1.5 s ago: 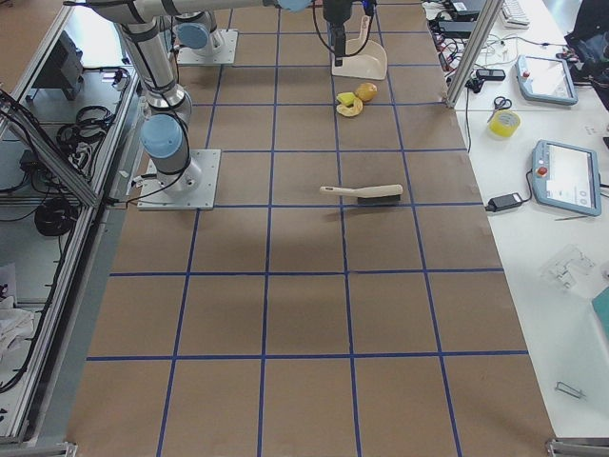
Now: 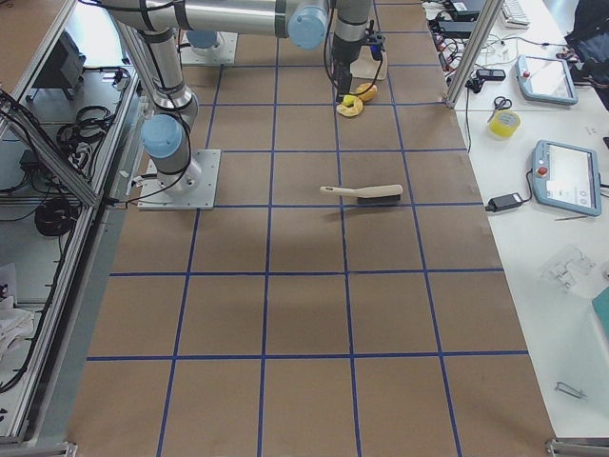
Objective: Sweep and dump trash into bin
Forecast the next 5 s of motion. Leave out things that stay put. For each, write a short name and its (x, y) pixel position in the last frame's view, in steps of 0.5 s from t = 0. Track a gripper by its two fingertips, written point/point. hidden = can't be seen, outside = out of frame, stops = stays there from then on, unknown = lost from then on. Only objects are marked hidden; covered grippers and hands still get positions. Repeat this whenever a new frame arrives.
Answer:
beige hand brush with black bristles: (365, 193) (365, 193) (365, 193) (365, 193) (365, 193) (365, 190) (363, 181) (357, 155) (345, 135) (332, 114) (332, 105)
robot's left gripper: outside outside (369, 7)/(349, 7) (373, 21)/(354, 20) (373, 28)/(354, 27) (371, 31)/(356, 31) (368, 33)/(360, 32) stops
robot's right gripper: (336, 81)/(339, 100) (333, 134)/(341, 156) (330, 171)/(338, 192) (329, 181)/(337, 202) (328, 190)/(332, 202) (329, 193)/(331, 199) (328, 183)/(330, 189) (322, 149)/(322, 155) (310, 116)/(308, 120) (296, 95)/(293, 99) (297, 91)/(294, 94)

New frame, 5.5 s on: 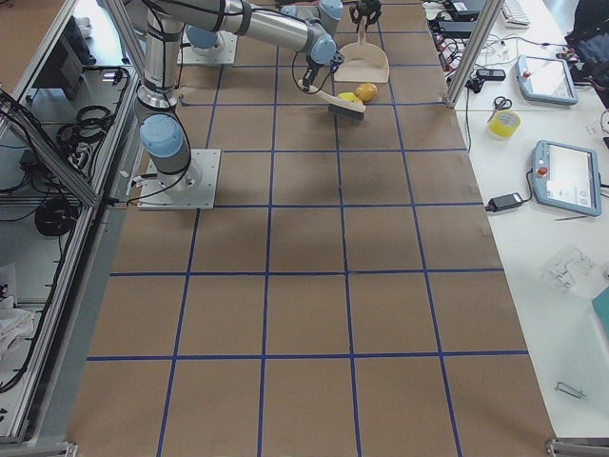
beige hand brush with black bristles: (339, 102) (345, 97) (351, 91) (349, 76) (346, 61) (342, 51) (347, 57) (362, 69) (377, 82) (394, 88) (390, 82)
yellow sponge piece: (346, 97) (348, 91) (349, 85) hidden hidden (346, 60) (346, 60) hidden hidden (349, 66) (349, 66)
round orange bun: (366, 91) (371, 87) (376, 83) (378, 79) (381, 75) (382, 75) (382, 76) (383, 74) (384, 73) (384, 75) (381, 71)
curved croissant: (352, 105) (356, 96) (360, 88) (363, 79) (367, 70) (368, 65) (368, 65) (368, 65) (369, 65) hidden hidden
robot's right gripper: (308, 90)/(305, 93) (312, 88)/(310, 91) (318, 84)/(316, 88) (319, 77)/(318, 81) (314, 55)/(313, 60) (308, 44)/(307, 49) (306, 44)/(305, 48) (324, 56)/(324, 61) (344, 83)/(346, 87) (364, 94)/(366, 98) (363, 89)/(365, 94)

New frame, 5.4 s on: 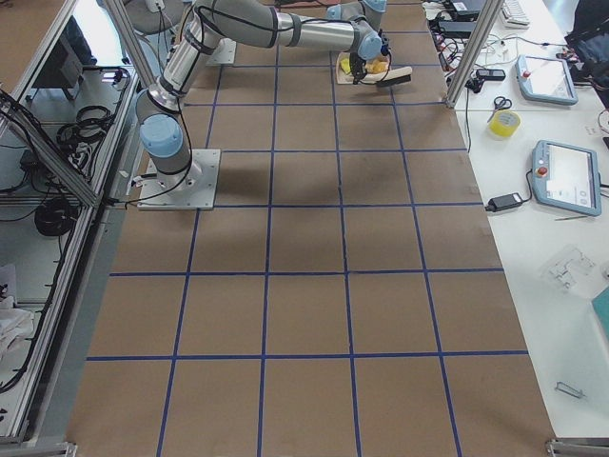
beige hand brush with black bristles: (385, 77) (373, 71) (374, 79) (383, 95) (386, 117) (382, 149) (378, 180) (374, 185) (371, 189) (368, 192) (367, 192)
beige dustpan: (364, 61) (364, 61) (364, 60) (364, 60) (360, 50) (351, 29) (341, 8) hidden hidden hidden hidden
yellow sponge piece: (348, 66) hidden hidden hidden (346, 54) (338, 32) (330, 10) hidden hidden hidden hidden
round orange bun: (379, 68) (377, 65) hidden hidden hidden hidden (355, 11) hidden hidden hidden hidden
curved croissant: (369, 66) (362, 63) hidden hidden hidden hidden (339, 9) hidden hidden hidden hidden
robot's left gripper: (362, 37)/(356, 36) (362, 37)/(356, 36) (362, 37)/(356, 37) (363, 36)/(356, 36) (363, 32)/(356, 31) (359, 14)/(352, 13) outside outside outside outside outside
robot's right gripper: (353, 80)/(355, 85) (342, 69)/(343, 74) (340, 64)/(340, 69) (354, 83)/(354, 88) (351, 115)/(352, 120) (338, 152)/(339, 159) (341, 176)/(342, 182) (337, 183)/(338, 190) (333, 184)/(333, 190) stops

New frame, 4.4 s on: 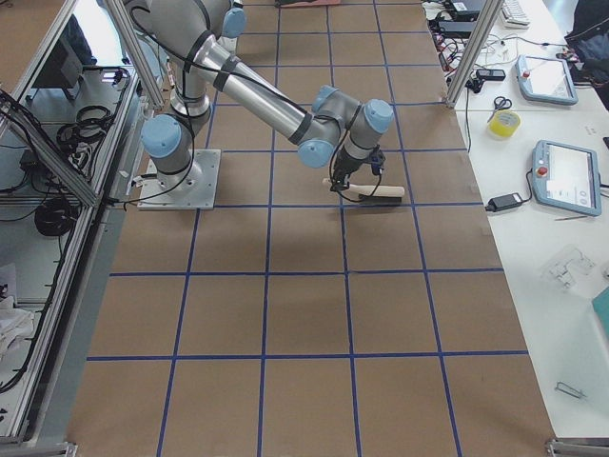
robot's right gripper: (332, 185)/(332, 191) (331, 186)/(331, 192) (330, 187)/(331, 194) (331, 185)/(331, 198) (337, 160)/(338, 181) (340, 109)/(339, 130) (336, 58)/(335, 77) (331, 48)/(332, 66) (340, 52)/(342, 70) stops

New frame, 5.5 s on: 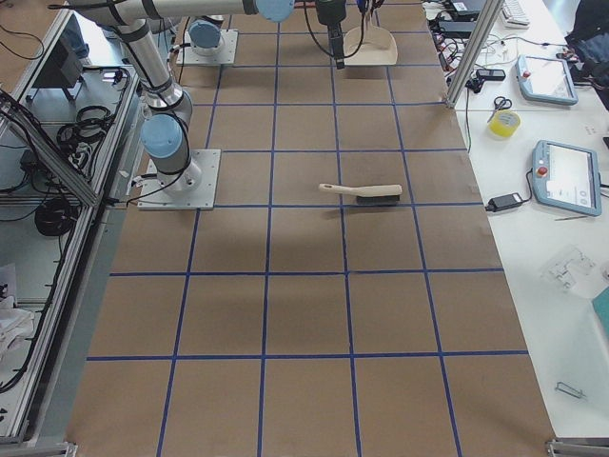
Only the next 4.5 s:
beige dustpan: (369, 43) (367, 49) (365, 54) stops
robot's left gripper: (370, 20)/(363, 20) (367, 29)/(360, 29) (364, 32)/(357, 32) (363, 32)/(357, 32) (369, 25)/(355, 25) (365, 7)/(350, 9) outside outside outside outside

